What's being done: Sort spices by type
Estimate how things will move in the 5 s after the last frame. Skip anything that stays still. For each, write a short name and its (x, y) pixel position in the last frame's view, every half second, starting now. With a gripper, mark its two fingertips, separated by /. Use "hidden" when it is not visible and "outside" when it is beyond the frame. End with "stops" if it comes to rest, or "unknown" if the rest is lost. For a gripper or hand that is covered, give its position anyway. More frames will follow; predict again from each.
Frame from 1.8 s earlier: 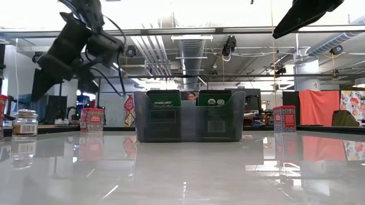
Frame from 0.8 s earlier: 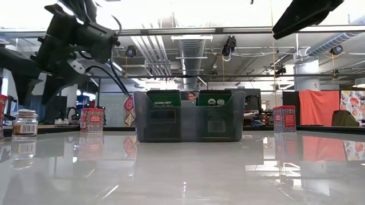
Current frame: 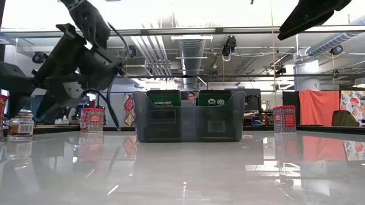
small glass spice jar: (21, 123) (14, 123) (15, 123) (62, 121) (109, 121) hidden hidden hidden hidden hidden hidden
robot's left gripper: (35, 117)/(10, 116) (20, 121)/outside (19, 122)/(1, 122) (54, 117)/(44, 116) (110, 121)/(110, 121) (136, 122)/(139, 121) (150, 122)/(154, 120) (154, 121)/(158, 117) (145, 107)/(146, 105) (147, 123)/(147, 125) (164, 121)/(164, 122)
robot's right gripper: (281, 33)/(280, 38) (282, 35)/(281, 40) (282, 34)/(281, 40) (283, 34)/(282, 41) (281, 30)/(280, 39) (281, 29)/(279, 38) (281, 29)/(278, 37) (275, 28)/(274, 37) (232, 36)/(237, 41) (216, 46)/(224, 48) (207, 61)/(215, 63)

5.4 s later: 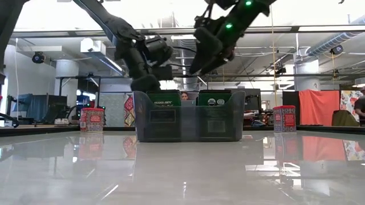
robot's left gripper: (164, 117)/(163, 117) (151, 101)/(149, 101) (143, 111)/(141, 112) (148, 104)/(147, 104) (148, 105)/(146, 105) (148, 105)/(146, 105) (148, 104)/(147, 105) (141, 109)/(142, 112) (141, 108)/(140, 108) (147, 97)/(148, 92) (149, 94)/(151, 88)
robot's right gripper: (192, 74)/(202, 74) (171, 86)/(185, 87) (164, 102)/(185, 103) (169, 111)/(190, 112) (166, 120)/(187, 121) (171, 125)/(188, 126) (174, 124)/(187, 124) (189, 80)/(201, 81) (234, 9)/(244, 15) outside outside

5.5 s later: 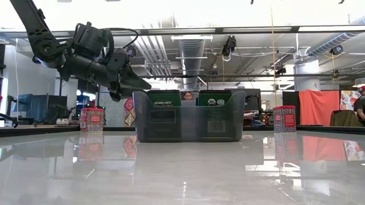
robot's left gripper: (149, 94)/(151, 88) (149, 94)/(151, 89) (149, 95)/(151, 89) (149, 95)/(151, 89) (149, 95)/(151, 89) (149, 95)/(151, 89) (149, 95)/(151, 89) (149, 95)/(151, 89) (146, 95)/(147, 89) (133, 85)/(132, 77) (132, 86)/(131, 78)
robot's right gripper: outside outside outside outside outside outside outside outside outside (284, 63)/(302, 61) (297, 92)/(313, 90)

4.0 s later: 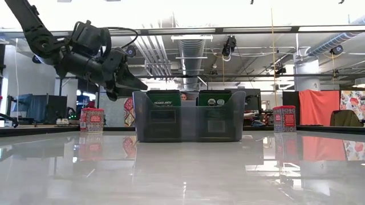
red patterned paprika tin: (285, 119) (285, 119) (285, 119) (282, 119) (265, 119) hidden hidden hidden hidden hidden hidden
robot's left gripper: (146, 95)/(147, 89) (133, 85)/(132, 77) (132, 86)/(131, 78) (131, 88)/(129, 79) (130, 89)/(126, 82) (130, 88)/(126, 80) (136, 77)/(133, 69) (137, 77)/(136, 70) (146, 73)/(145, 68) (161, 86)/(153, 88) (168, 100)/(156, 104)
robot's right gripper: outside (284, 63)/(302, 61) (297, 92)/(313, 90) (301, 106)/(310, 104) (275, 115)/(278, 115) (253, 121)/(255, 121) (222, 120)/(224, 121) (180, 118)/(182, 119) (174, 91)/(183, 94) (206, 49)/(217, 50) (251, 54)/(265, 58)

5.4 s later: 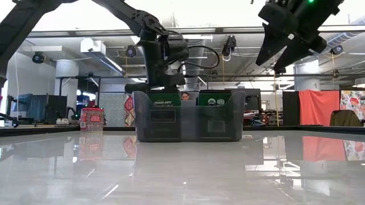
red patterned paprika tin: hidden hidden (158, 95) (119, 62) (54, 7) hidden hidden hidden hidden hidden hidden
robot's left gripper: (168, 109)/(154, 114) (172, 112)/(156, 116) (170, 108)/(160, 111) (136, 65)/(133, 65) (51, 11)/outside outside outside outside outside outside outside
robot's right gripper: (259, 65)/(274, 69) (256, 63)/(272, 67) (255, 62)/(269, 66) (252, 61)/(264, 63) (229, 41)/(236, 46) (235, 38)/(237, 44) (249, 38)/(245, 45) (259, 33)/(251, 41) stops

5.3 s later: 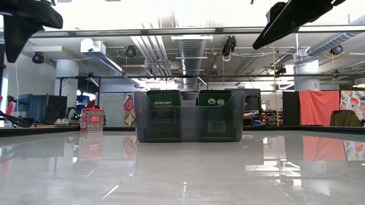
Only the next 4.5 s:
robot's left gripper: outside/(5, 62) outside/(8, 78) outside/(9, 99) outside/(18, 100) (18, 80)/(50, 80) (54, 71)/(27, 71) (34, 77)/outside (33, 94)/outside (29, 110)/outside (26, 109)/outside
robot's right gripper: (265, 41)/(255, 48) (273, 51)/(260, 56) (277, 58)/(263, 61) (276, 58)/(263, 61) (276, 57)/(263, 61) (278, 54)/(263, 61) (270, 45)/(258, 55) (265, 42)/(258, 55) stops

